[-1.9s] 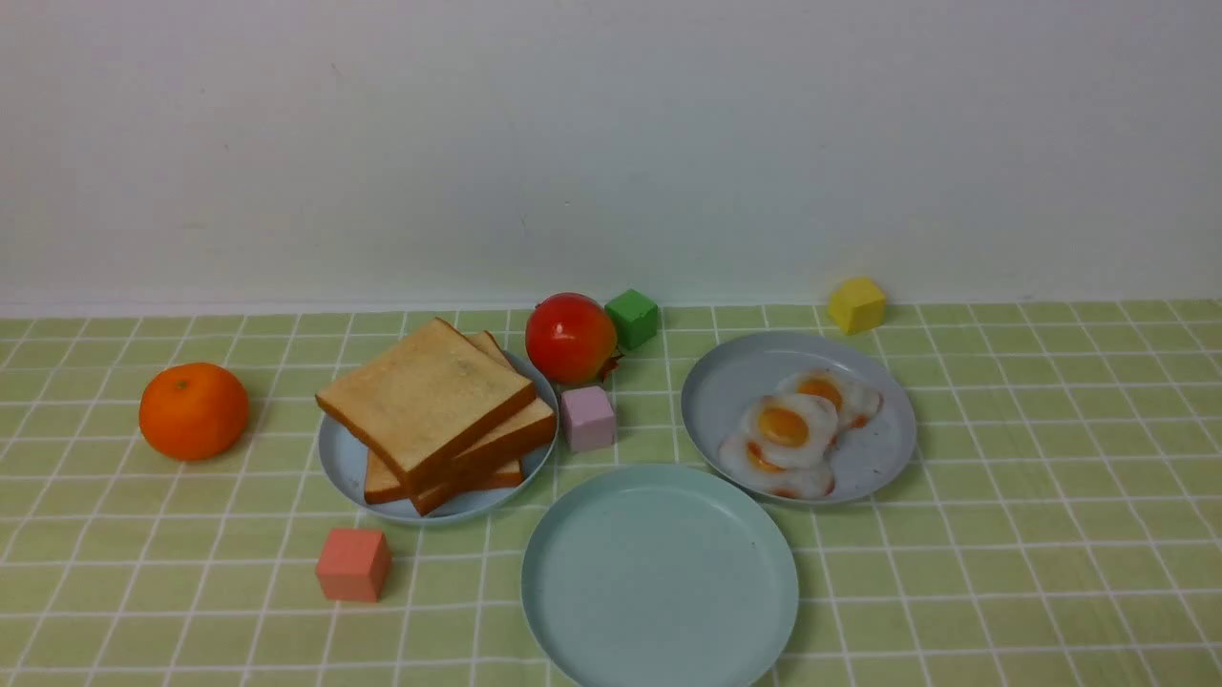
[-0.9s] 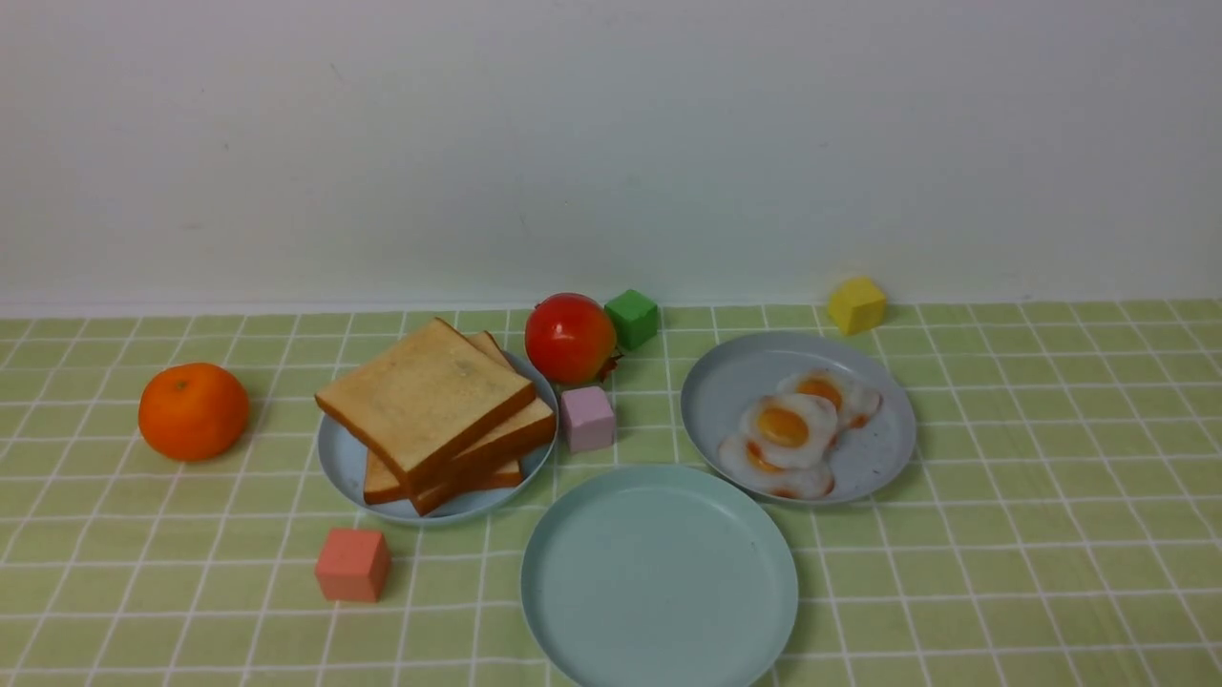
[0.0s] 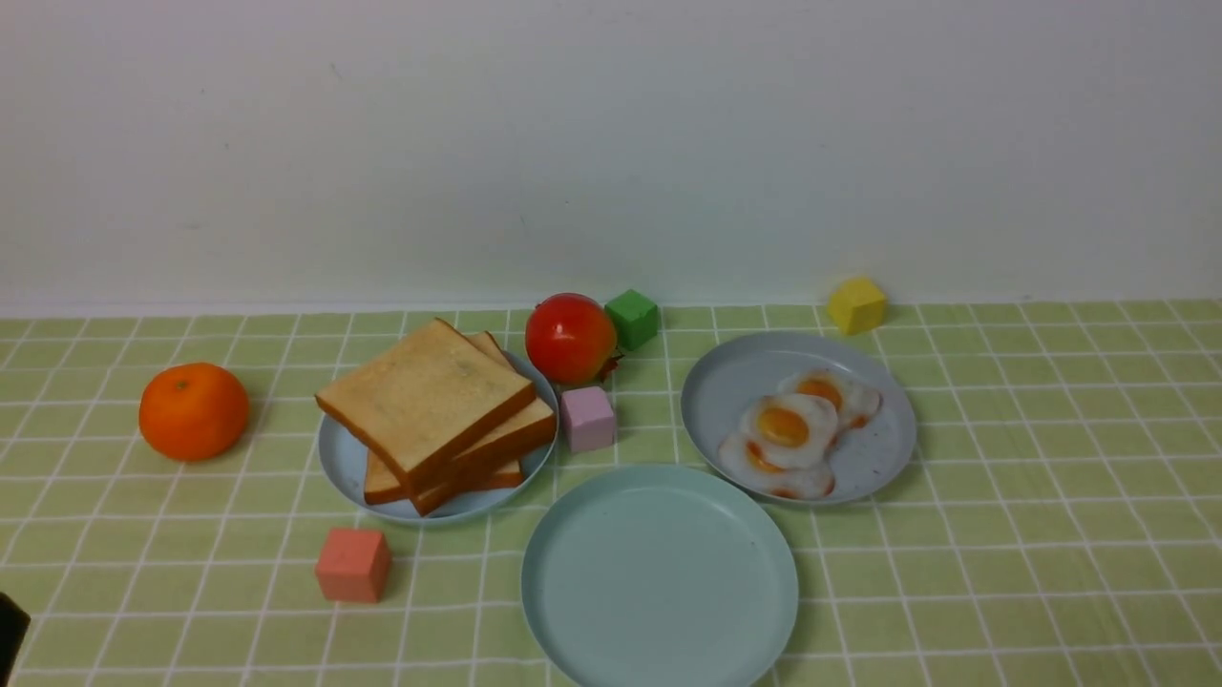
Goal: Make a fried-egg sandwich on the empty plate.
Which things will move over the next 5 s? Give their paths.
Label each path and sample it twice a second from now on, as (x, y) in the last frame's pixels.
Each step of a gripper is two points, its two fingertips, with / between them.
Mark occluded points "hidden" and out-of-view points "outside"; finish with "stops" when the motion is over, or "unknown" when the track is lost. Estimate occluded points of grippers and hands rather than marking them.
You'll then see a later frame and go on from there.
toast slice: (426, 399) (426, 399) (426, 399) (426, 399) (426, 399) (426, 388) (427, 369) (469, 377) (632, 506) (659, 552) (659, 565)
robot's left gripper: outside/(3, 620) outside outside (256, 407)/(293, 384) (286, 404)/(324, 368) (322, 413)/(359, 372) (333, 392)/(347, 378) (376, 298)/(380, 297) (589, 440)/(593, 440) (581, 478)/(594, 477) (529, 408)/(592, 401)
robot's right gripper: outside outside outside outside (1122, 406)/(1172, 405) (1115, 407)/(1163, 407) (1113, 407)/(1161, 408) (1113, 414)/(1161, 415) (1113, 414)/(1161, 415) (1114, 416)/(1162, 417) (1093, 364)/(1140, 368)

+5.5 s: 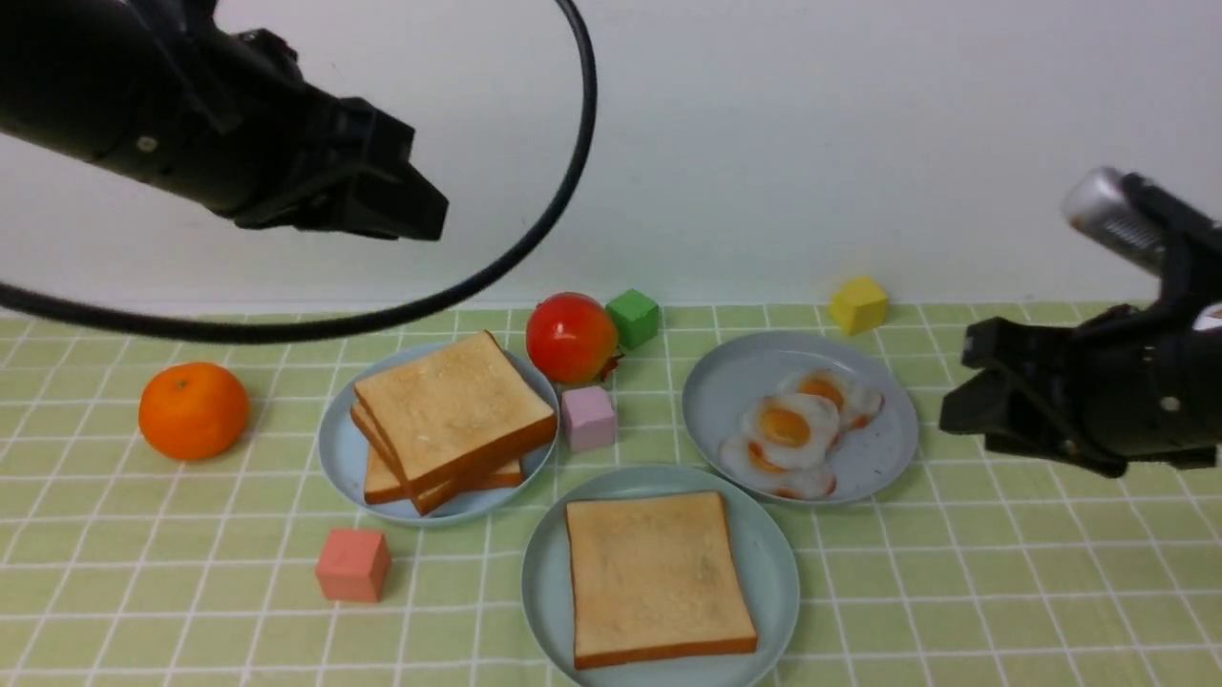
fried egg: (791, 427) (791, 427) (787, 427) (779, 426) (777, 368) (645, 527) (650, 553) (653, 567) stops
robot's left gripper: (405, 218)/(437, 219) (510, 453)/(510, 453) (540, 474)/(540, 474) (539, 478)/(539, 478) (436, 489)/(436, 489) (285, 556)/(287, 556) (300, 561)/(304, 562) (273, 447)/(278, 446) (344, 446)/(366, 427) (374, 427)/(397, 404) (390, 427)/(398, 419)
robot's right gripper: (941, 413)/(982, 430) (849, 405)/(889, 435) (816, 409)/(848, 440) (821, 426)/(827, 433) (820, 362)/(827, 369) (688, 496)/(696, 499) (686, 500)/(731, 512) (877, 357)/(957, 345) (1016, 448)/(1016, 448) (1007, 458)/(1008, 458) (1001, 459)/(1002, 457)

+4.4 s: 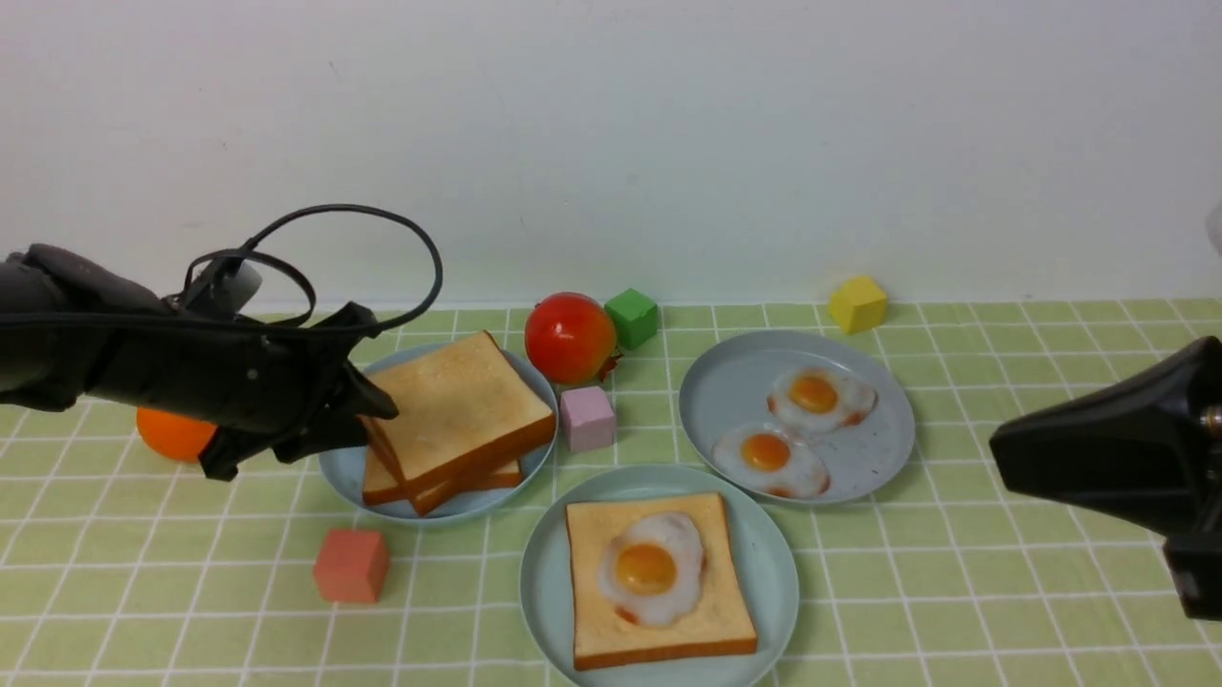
toast slice: (453, 410) (456, 408) (495, 366) (590, 478) (649, 547) stops
robot's left gripper: (367, 428)/(391, 404) (387, 429)/(401, 415) (418, 369)/(419, 368) (571, 530)/(572, 529) (556, 559)/(593, 540) (484, 488)/(547, 461) (151, 627)/(190, 628) outside outside outside outside
robot's right gripper: (1007, 457)/(1007, 457) (1003, 459)/(1004, 457) (999, 459)/(1001, 456) (998, 461)/(1001, 456) (1052, 485)/(1057, 478) outside outside outside outside outside outside

